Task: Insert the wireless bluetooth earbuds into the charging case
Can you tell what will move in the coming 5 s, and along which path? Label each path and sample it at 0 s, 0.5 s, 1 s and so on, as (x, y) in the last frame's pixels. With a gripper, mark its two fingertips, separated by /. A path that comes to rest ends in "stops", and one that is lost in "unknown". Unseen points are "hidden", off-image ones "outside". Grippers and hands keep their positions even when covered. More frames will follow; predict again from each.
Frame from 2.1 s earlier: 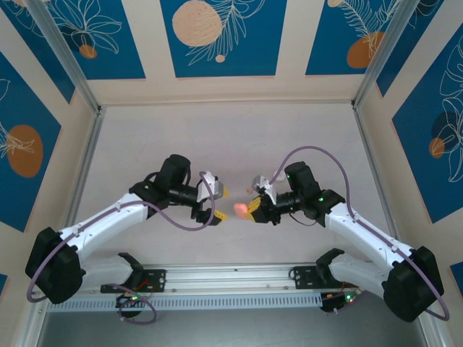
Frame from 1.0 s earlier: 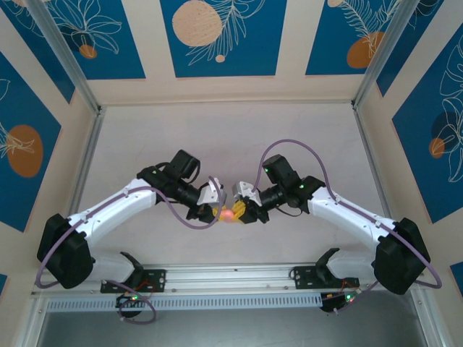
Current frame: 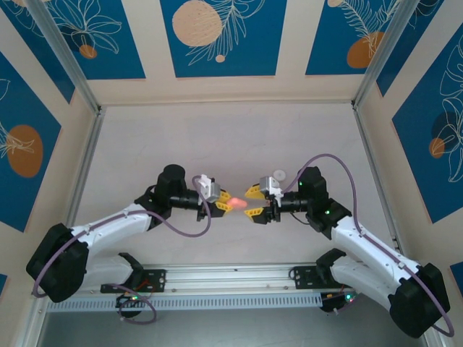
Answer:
pink charging case: (237, 204) (240, 201) (239, 204) (235, 207) (233, 207) (231, 206) (231, 206) (230, 205) (228, 203) stops
robot's left gripper: (233, 202)/(233, 207) (236, 199)/(235, 204) (234, 198)/(233, 213) (230, 202)/(229, 215) (230, 206)/(229, 212) (229, 207)/(229, 211) (228, 209)/(228, 214) (227, 208)/(227, 212) stops
robot's right gripper: (244, 212)/(245, 196) (243, 209)/(243, 198) (244, 206)/(244, 202) (238, 212)/(238, 207) (236, 210)/(235, 205) (236, 209)/(236, 198) (240, 197)/(241, 187) (244, 191)/(247, 181) (261, 186)/(270, 185) (269, 197)/(279, 199) (265, 199)/(276, 200)

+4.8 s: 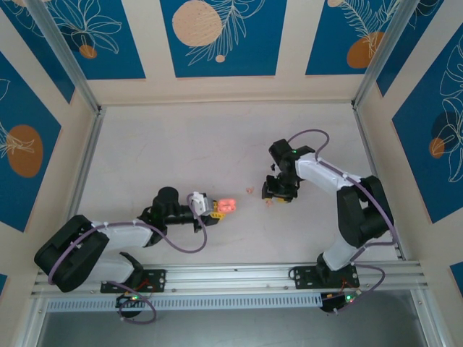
pink charging case: (226, 206) (226, 207) (225, 207) (224, 207) (223, 208) (223, 208) (224, 208) (226, 204) (228, 198) stops
pink earbud: (269, 203) (269, 203) (269, 203) (269, 203) (269, 203) (269, 203) hidden hidden hidden (238, 192) (236, 193)
robot's left gripper: (224, 209)/(225, 213) (223, 210)/(224, 214) (221, 211)/(222, 215) (220, 210)/(221, 214) (220, 211)/(221, 215) (220, 212)/(221, 216) (220, 211)/(221, 215) (224, 207)/(225, 210) (227, 201)/(228, 205) stops
robot's right gripper: (267, 199)/(278, 200) (265, 201)/(276, 202) (264, 204)/(273, 205) (265, 204)/(273, 204) (264, 202)/(274, 202) (266, 201)/(273, 202) (266, 200)/(271, 201) (253, 187)/(257, 187) (243, 187)/(247, 186) (239, 190)/(243, 188) (236, 191)/(239, 189)

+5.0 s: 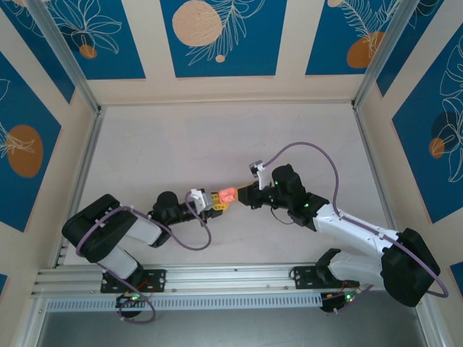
robot's right gripper: (236, 191)/(239, 189) (233, 191)/(237, 189) (233, 194)/(237, 190) (229, 197)/(238, 189) (241, 182)/(250, 175) (245, 186)/(248, 183) (240, 193)/(242, 192) (240, 195)/(241, 194) stops

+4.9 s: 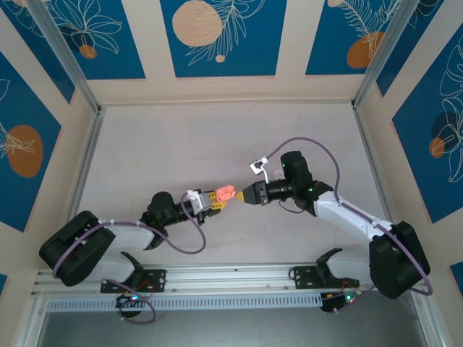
robot's right gripper: (237, 197)/(238, 196) (237, 200)/(239, 199) (233, 199)/(234, 198) (233, 199)/(235, 198) (245, 196)/(248, 190) (247, 210)/(249, 200) (241, 208)/(243, 200) (239, 206)/(241, 199) (237, 205)/(237, 200) (234, 204)/(234, 200) (233, 203)/(233, 200)

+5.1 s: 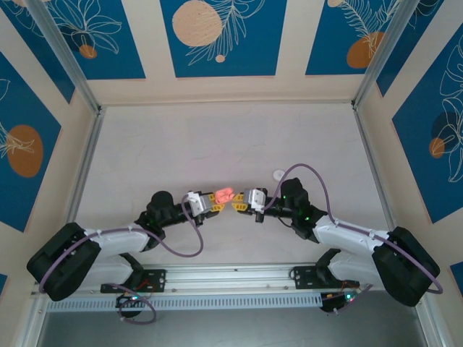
robot's right gripper: (232, 203)/(233, 200) (231, 202)/(231, 199) (229, 203)/(229, 199) (227, 202)/(228, 199) (229, 201)/(230, 196) (234, 198)/(236, 193) (231, 199)/(231, 195) (231, 200)/(232, 196) (240, 188)/(243, 178) (257, 165)/(264, 163) (250, 173)/(261, 174)

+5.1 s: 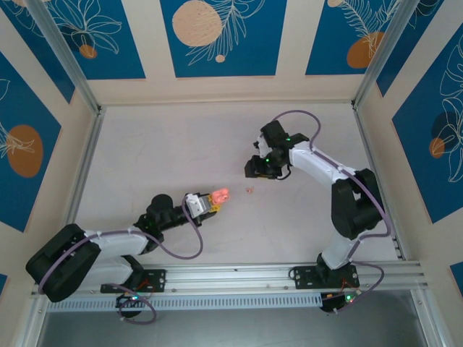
pink charging case: (220, 196) (219, 197) (218, 197) (218, 197) (217, 197) (216, 198) (217, 198) (217, 199) (218, 198) (220, 192) (221, 185)
pink earbud: (224, 197) (224, 198) (223, 198) (222, 198) (221, 198) (221, 199) (221, 200) (221, 200) (223, 199) (224, 193) (225, 185)
robot's left gripper: (219, 200)/(220, 204) (217, 200)/(219, 204) (216, 201)/(218, 204) (216, 200)/(218, 204) (215, 201)/(217, 205) (215, 201)/(216, 205) (215, 202)/(216, 205) (215, 202)/(216, 206) (216, 202)/(218, 206) (218, 196)/(220, 200) (220, 189)/(223, 192)
robot's right gripper: (248, 176)/(258, 176) (239, 181)/(249, 181) (242, 188)/(253, 187) (243, 197)/(254, 197) (247, 191)/(257, 187) (245, 192)/(253, 186) (245, 193)/(251, 189) (246, 192)/(251, 189) (247, 182)/(252, 181) (246, 174)/(250, 175) (239, 166)/(244, 167)

